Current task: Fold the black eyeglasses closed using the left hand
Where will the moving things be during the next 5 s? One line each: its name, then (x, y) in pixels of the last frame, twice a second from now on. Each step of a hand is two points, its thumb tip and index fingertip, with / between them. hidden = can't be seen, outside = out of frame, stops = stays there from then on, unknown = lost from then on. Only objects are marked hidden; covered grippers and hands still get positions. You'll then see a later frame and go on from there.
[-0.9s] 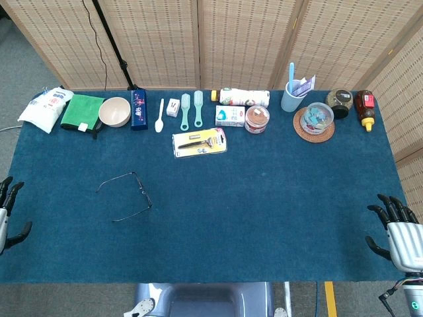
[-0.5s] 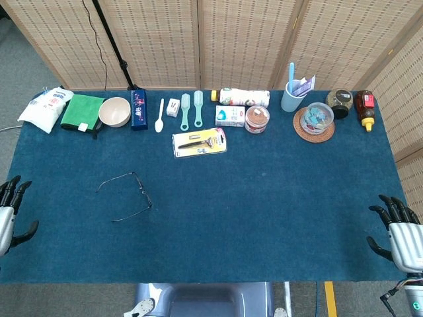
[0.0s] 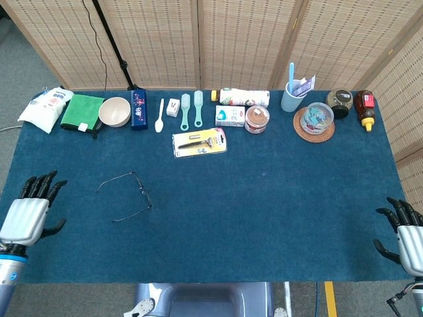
black eyeglasses: (131, 195) (131, 195) (131, 195) (131, 195) (130, 193) (128, 191) (128, 197) (133, 201) (146, 198) (150, 194) (152, 195)
left robot hand: (65, 219)/(66, 181) (105, 222)/(112, 187) (129, 220)/(139, 188) (139, 216)/(148, 186) (137, 213)/(145, 186) (136, 211)/(145, 184) (139, 210)/(144, 189) (144, 209)/(149, 190) (154, 206)/(161, 184) (156, 203)/(166, 178) (140, 194)/(145, 160)
right robot hand: (375, 240)/(377, 210) (377, 240)/(379, 210) (379, 241)/(382, 211) (381, 242)/(384, 211) (383, 242)/(387, 213) (385, 243)/(389, 213) stops

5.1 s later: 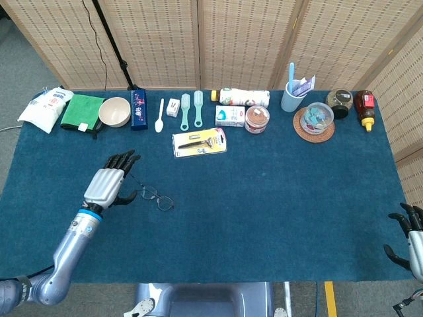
left robot hand: (136, 192)/(140, 157) (112, 195)/(116, 160) (116, 198)/(121, 163) (137, 203)/(147, 169) (147, 214)/(162, 183) (152, 216)/(166, 183) (160, 211)/(168, 176) (167, 212)/(171, 176) (166, 216)/(171, 182) (165, 215)/(171, 180) (149, 207)/(155, 170)
right robot hand: (385, 245)/(389, 215) (382, 245)/(385, 215) (383, 246)/(386, 215) (388, 247)/(392, 217) (391, 249)/(396, 218) (392, 248)/(398, 218) (389, 247)/(394, 216) (388, 246)/(392, 216) (389, 247)/(393, 217) (389, 247)/(393, 217) (385, 243)/(389, 213)

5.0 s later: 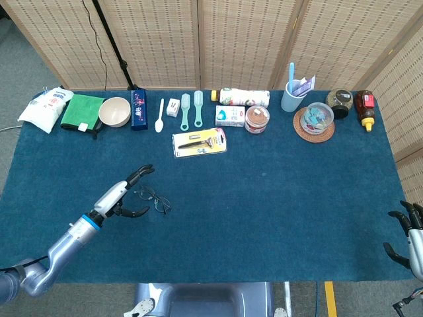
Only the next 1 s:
left robot hand: (149, 207)/(155, 170) (89, 207)/(89, 168) (41, 222)/(34, 182)
right robot hand: (385, 243)/(389, 213) (371, 236)/(372, 207) (364, 232)/(365, 203)

